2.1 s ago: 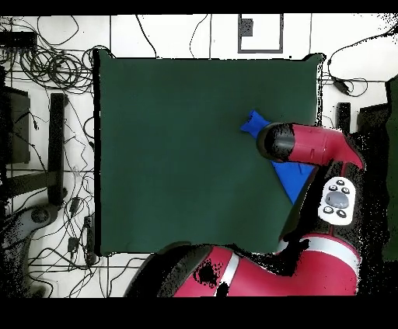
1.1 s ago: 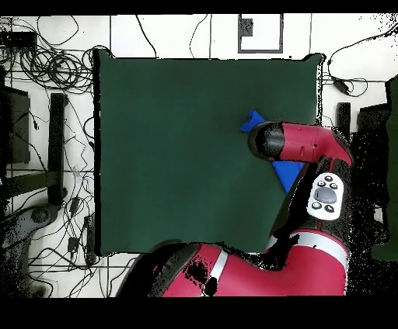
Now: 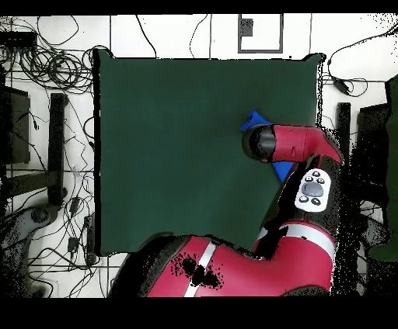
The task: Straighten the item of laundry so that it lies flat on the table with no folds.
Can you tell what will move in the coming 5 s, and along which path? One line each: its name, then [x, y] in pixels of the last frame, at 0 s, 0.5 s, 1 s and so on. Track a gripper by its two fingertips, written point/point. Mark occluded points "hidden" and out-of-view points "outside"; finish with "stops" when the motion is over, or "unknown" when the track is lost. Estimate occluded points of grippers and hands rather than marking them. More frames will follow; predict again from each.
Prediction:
gripper: [282, 135]/[294, 139] [285, 134]/[297, 138] [289, 131]/[300, 135] [290, 128]/[301, 132] [285, 132]/[296, 136] [285, 132]/[296, 136] [285, 132]/[296, 136] [285, 132]/[296, 136] [287, 134]/[299, 138] [296, 131]/[308, 136] [300, 128]/[313, 133]

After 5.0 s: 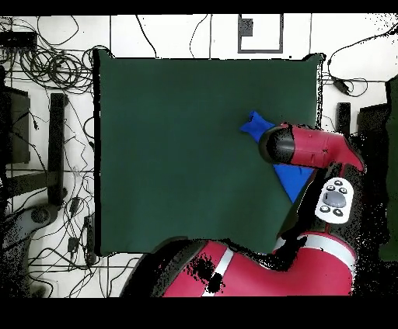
gripper: [300, 128]/[312, 133] [299, 130]/[312, 135] [298, 137]/[310, 142] [300, 138]/[312, 143] [298, 138]/[310, 143] [295, 137]/[306, 142] [294, 138]/[306, 143] [290, 141]/[302, 146] [285, 145]/[296, 150] [281, 144]/[292, 148] [281, 144]/[292, 148]

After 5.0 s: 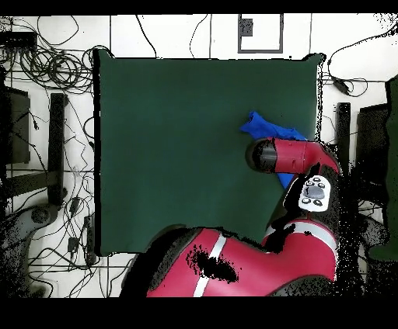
gripper: [282, 144]/[293, 148] [284, 146]/[295, 150] [285, 146]/[297, 149] [286, 145]/[298, 149] [287, 144]/[298, 148] [288, 142]/[300, 145] [289, 140]/[300, 143] [291, 139]/[302, 142] [291, 139]/[302, 142] [296, 142]/[296, 142] [296, 142]/[296, 142]

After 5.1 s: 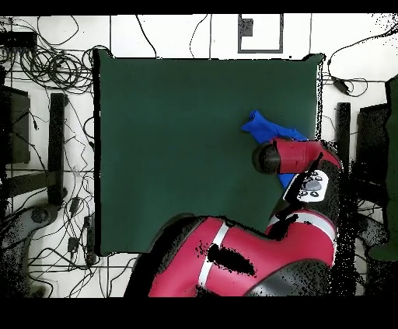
gripper: [296, 142]/[296, 142] [296, 142]/[296, 142] [293, 149]/[293, 149] [294, 154]/[294, 154] [293, 156]/[293, 156] [284, 156]/[296, 159] [281, 159]/[293, 162] [282, 159]/[294, 162] [289, 160]/[301, 164] [291, 161]/[303, 165] [293, 157]/[305, 161]

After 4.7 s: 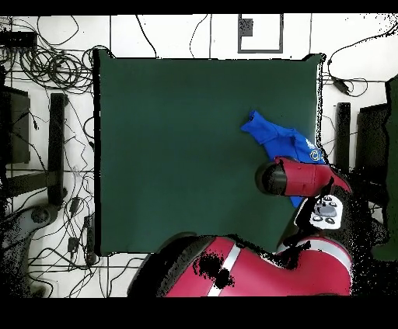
gripper: [292, 160]/[303, 164] [297, 153]/[309, 157] [307, 144]/[320, 148] [309, 141]/[321, 145] [308, 141]/[321, 145] [308, 141]/[320, 145] [305, 140]/[317, 144] [301, 138]/[313, 142] [300, 138]/[313, 142] [298, 141]/[310, 144] [291, 148]/[303, 151]

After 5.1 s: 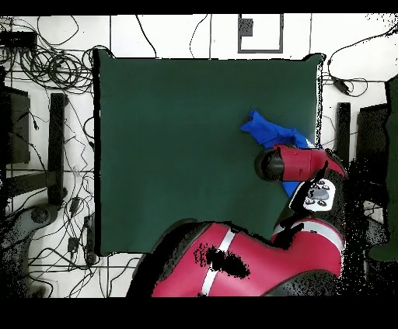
gripper: [291, 148]/[303, 151] [292, 147]/[303, 150] [292, 147]/[303, 150] [292, 147]/[303, 150] [292, 147]/[304, 150] [294, 148]/[306, 151] [296, 148]/[308, 152] [297, 148]/[308, 151] [297, 148]/[308, 151] [301, 148]/[301, 148] [301, 148]/[301, 148]

